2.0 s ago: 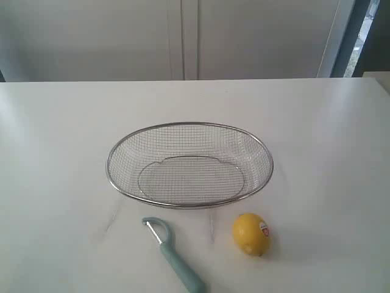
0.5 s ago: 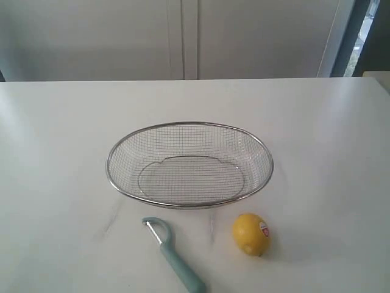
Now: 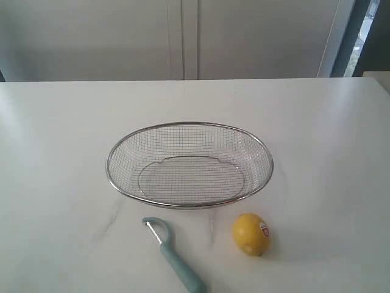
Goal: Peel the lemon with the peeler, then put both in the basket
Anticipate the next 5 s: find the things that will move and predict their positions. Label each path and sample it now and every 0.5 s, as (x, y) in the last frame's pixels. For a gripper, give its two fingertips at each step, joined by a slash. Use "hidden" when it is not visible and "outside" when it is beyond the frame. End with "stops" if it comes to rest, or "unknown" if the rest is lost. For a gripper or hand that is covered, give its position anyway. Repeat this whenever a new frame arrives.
robot's right gripper: outside outside outside outside outside (372, 133)/(372, 133) (388, 153)/(388, 153) (336, 148)/(336, 148) (245, 177)/(245, 177) (178, 239)/(179, 239) (170, 270)/(171, 269)

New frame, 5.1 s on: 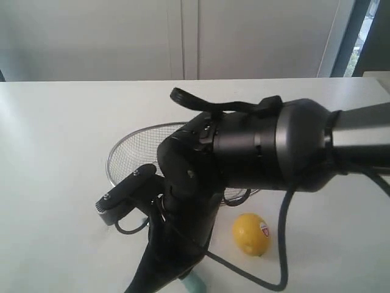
teal peeler: (174, 256) (174, 256) (174, 256) (174, 256) (174, 256) (174, 256) (174, 256) (172, 257) (169, 247) (162, 233) (160, 211)
robot's right gripper: (168, 274)/(172, 268) (163, 281)/(183, 250) (159, 277)/(183, 249) (163, 276)/(187, 249) (168, 276)/(188, 254) (169, 277)/(188, 254) (171, 281)/(190, 258) (173, 277)/(185, 263) (172, 274)/(184, 261) (162, 251)/(176, 238) (149, 225)/(165, 214)

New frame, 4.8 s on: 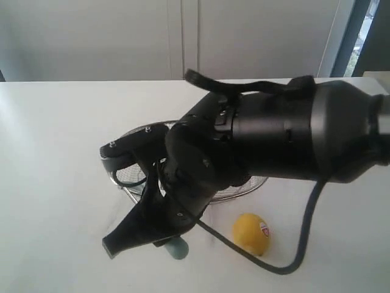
teal peeler: (152, 218) (171, 200) (242, 167) (338, 153) (379, 101) (329, 120) (303, 163) (305, 153) stops
robot's right gripper: (150, 235)/(166, 224) (166, 216)/(183, 204) (232, 180)/(250, 167) (353, 172)/(373, 157) outside (336, 147)/(353, 132) (304, 181)/(316, 170) (306, 172)/(318, 161) (306, 174)/(319, 164) stops

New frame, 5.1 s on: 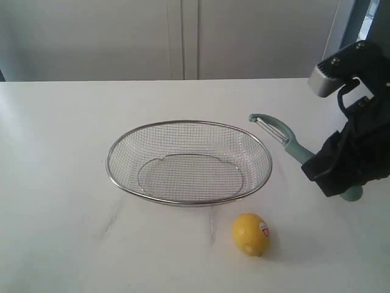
robot's left gripper: outside outside outside outside outside outside outside outside outside (65, 173)/(67, 174) (136, 192)/(137, 195)

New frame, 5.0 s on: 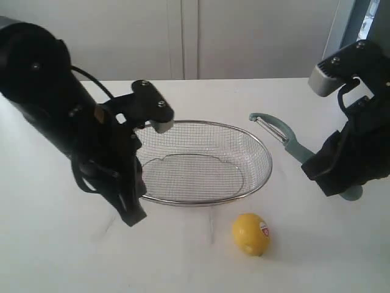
teal peeler: (306, 156) (306, 156) (306, 156) (306, 156) (315, 158) (311, 144) (308, 138) (341, 128) (361, 118) stops
yellow lemon with sticker: (251, 234) (251, 234) (251, 234) (251, 234) (251, 234) (251, 234) (251, 234) (252, 234) (255, 234) (259, 235) (260, 235)
robot's left gripper: (136, 192)/(137, 195) (209, 224)/(210, 227) (236, 219)/(233, 222) (256, 215)/(206, 237) (279, 209)/(235, 229) (278, 211)/(231, 234) (278, 211)/(230, 235) (281, 215)/(236, 238) (281, 225)/(239, 246) (284, 223)/(242, 245) (286, 223)/(245, 245)
robot's right gripper: (306, 174)/(319, 164) (306, 174)/(319, 164) (306, 174)/(319, 164) (306, 174)/(319, 164) (318, 176)/(330, 165) (316, 165)/(329, 153) (304, 154)/(318, 145) (341, 144)/(358, 135) (357, 141)/(375, 131) stops

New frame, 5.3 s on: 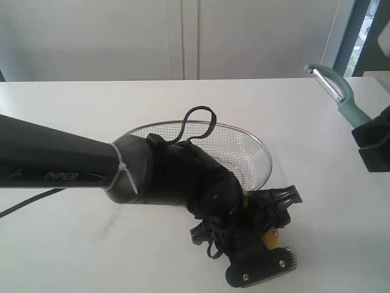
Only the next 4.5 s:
teal peeler: (361, 118) (361, 118) (359, 112) (358, 104) (358, 97) (356, 83) (323, 101) (298, 125) (289, 126) (270, 124)
yellow lemon with sticker: (260, 235) (259, 235) (261, 228) (233, 202) (184, 165) (124, 136) (85, 133) (113, 145) (140, 114) (141, 89)
robot's left gripper: (286, 223)/(245, 245) (283, 227)/(244, 245) (284, 224)/(247, 248) (275, 195)/(250, 240) (207, 177)/(194, 229) (122, 118)/(121, 166) (63, 118)/(88, 153) (108, 132)/(132, 168) (144, 126)/(159, 157) (141, 87)/(154, 107)
robot's right gripper: (357, 141)/(375, 132) (357, 141)/(375, 132) (356, 135)/(374, 126) (355, 125)/(373, 116) (359, 123)/(377, 114) (354, 104)/(373, 95) (305, 138)/(321, 133) (293, 138)/(309, 135) (281, 142)/(296, 139) (269, 127)/(284, 126)

